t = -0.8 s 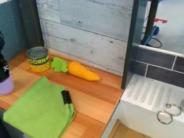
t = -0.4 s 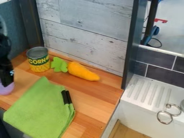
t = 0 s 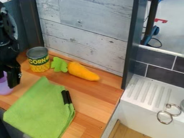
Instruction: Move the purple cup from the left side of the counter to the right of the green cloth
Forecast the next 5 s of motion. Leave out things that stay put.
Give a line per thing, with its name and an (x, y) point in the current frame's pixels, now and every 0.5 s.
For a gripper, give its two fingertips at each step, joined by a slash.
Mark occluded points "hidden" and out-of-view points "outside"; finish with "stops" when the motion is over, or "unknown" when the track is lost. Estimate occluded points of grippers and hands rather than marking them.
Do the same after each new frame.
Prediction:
purple cup: (4, 83) (4, 83) (4, 83) (5, 82) (5, 80) (13, 77) (41, 80) (69, 82) (86, 87) (87, 94) (87, 98)
black robot gripper: (13, 87)/(0, 78) (14, 84)/(1, 75) (16, 86)/(3, 78) (14, 85)/(5, 78) (11, 84)/(7, 79) (17, 81)/(15, 77) (44, 84)/(42, 80) (70, 87)/(70, 82) (86, 92)/(86, 85) (87, 100)/(87, 90) (88, 92)/(86, 81)

